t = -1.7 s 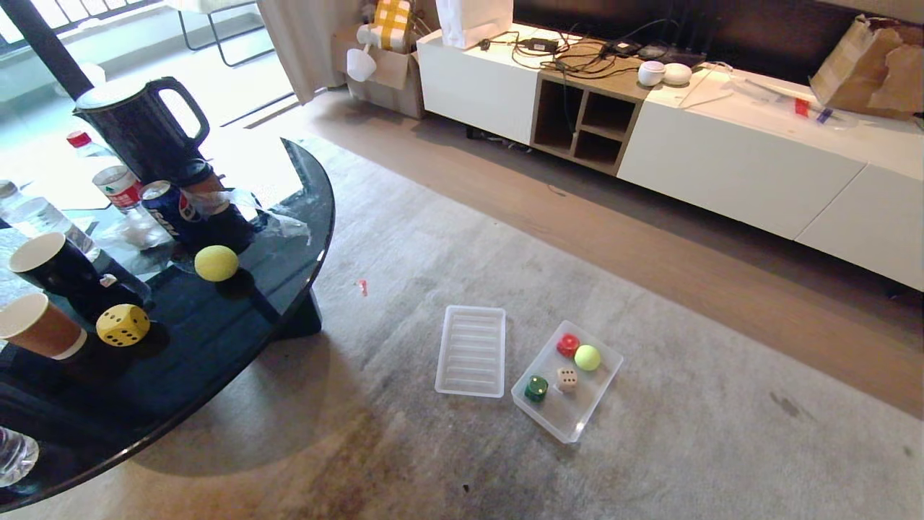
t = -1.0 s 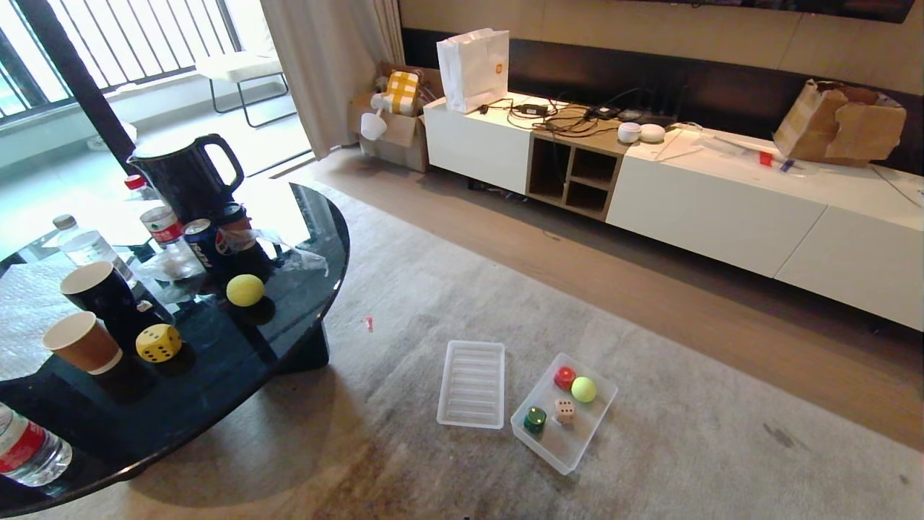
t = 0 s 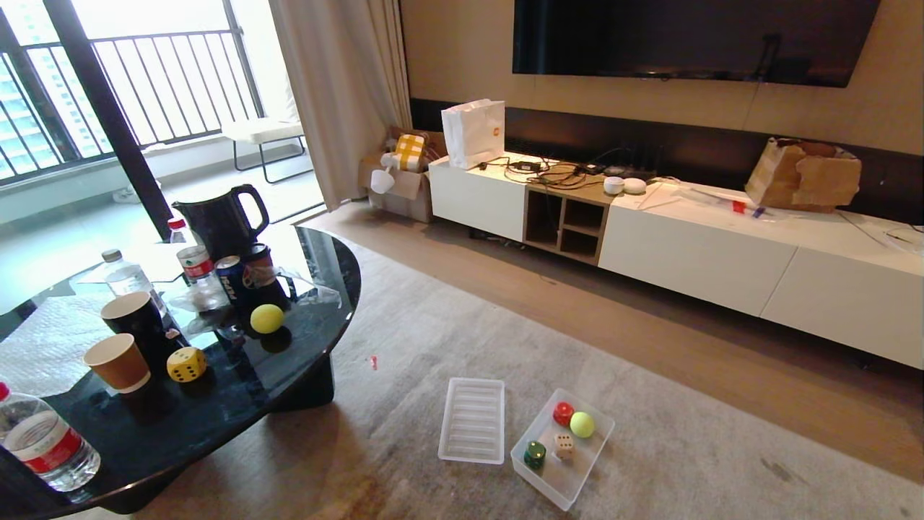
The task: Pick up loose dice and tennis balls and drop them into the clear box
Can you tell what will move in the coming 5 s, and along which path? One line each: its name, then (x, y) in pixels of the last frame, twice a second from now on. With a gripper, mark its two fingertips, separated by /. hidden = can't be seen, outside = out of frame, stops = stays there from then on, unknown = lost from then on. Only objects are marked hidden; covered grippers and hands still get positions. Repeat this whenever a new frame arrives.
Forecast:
yellow tennis ball: (267, 319) (267, 319) (267, 319) (267, 319) (280, 316) (329, 303) (378, 290) (437, 283) (509, 284) (580, 284) (608, 291)

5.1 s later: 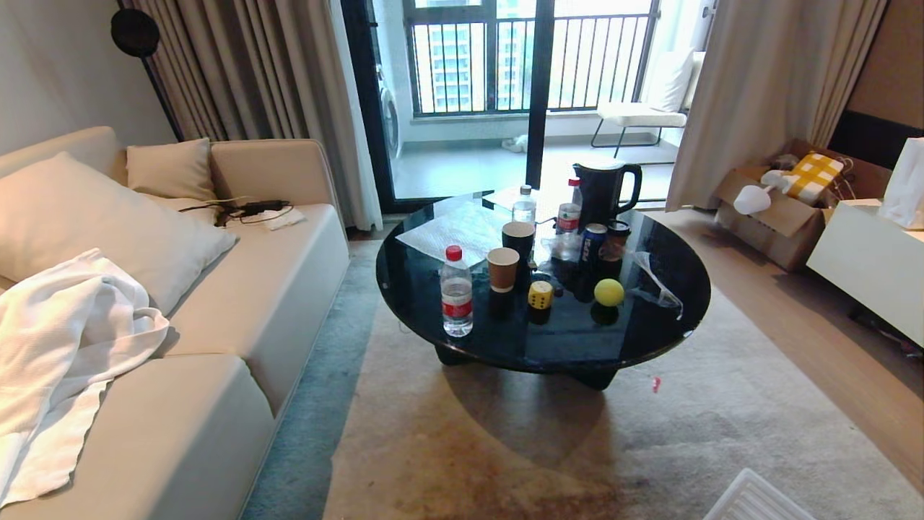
yellow tennis ball: (609, 292) (624, 320) (644, 355) (668, 397) (674, 406) (677, 405) (687, 398) (704, 393) (721, 388) stops

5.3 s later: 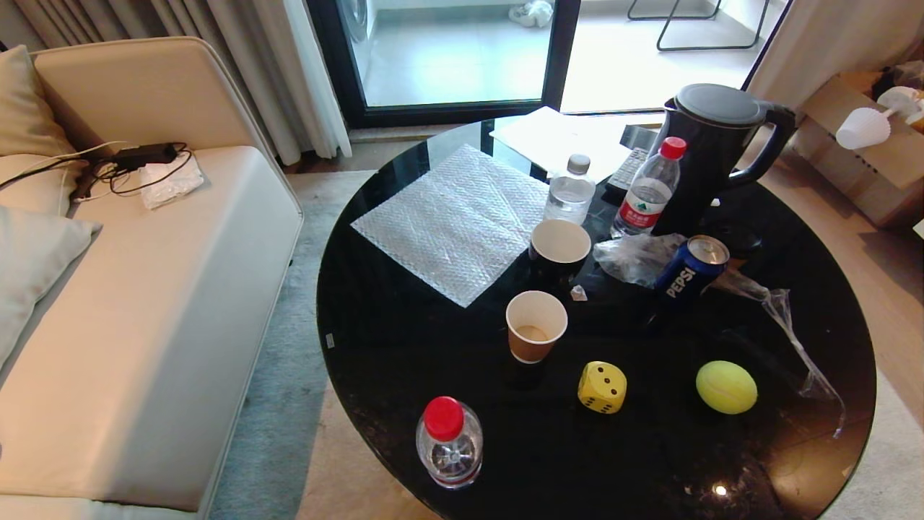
robot's right gripper: outside outside (912, 433)/(914, 433) (825, 366)/(827, 366) (762, 371)/(800, 360) (723, 399)/(770, 375) (708, 404)/(758, 376) (704, 388)/(758, 362) (698, 385)/(752, 359) stops

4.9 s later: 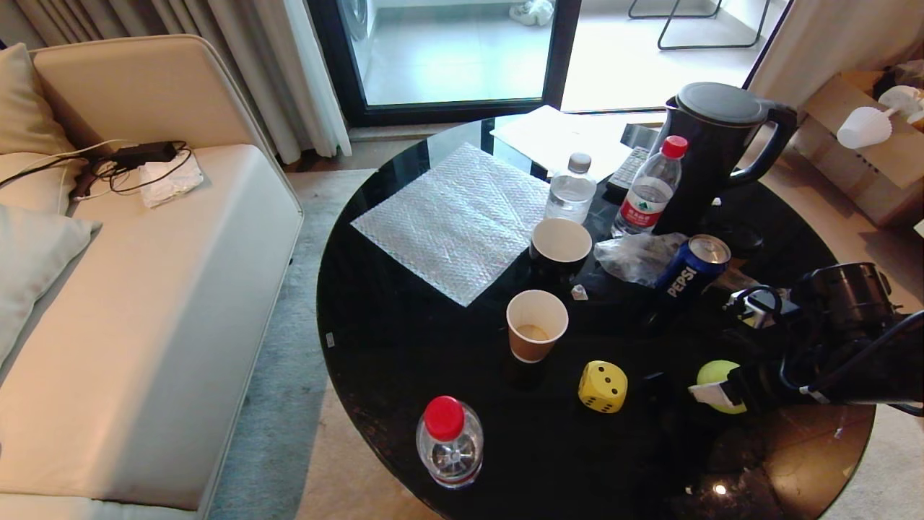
yellow tennis ball: (726, 387) (730, 387) (740, 382) (768, 387) (820, 416) (872, 469) hidden hidden hidden hidden hidden
robot's right gripper: (694, 390)/(748, 364) (701, 386)/(735, 369) (710, 382)/(740, 367) (728, 377)/(761, 361) (779, 399)/(821, 386) (828, 454)/(876, 442) (870, 513)/(922, 504) outside outside outside outside

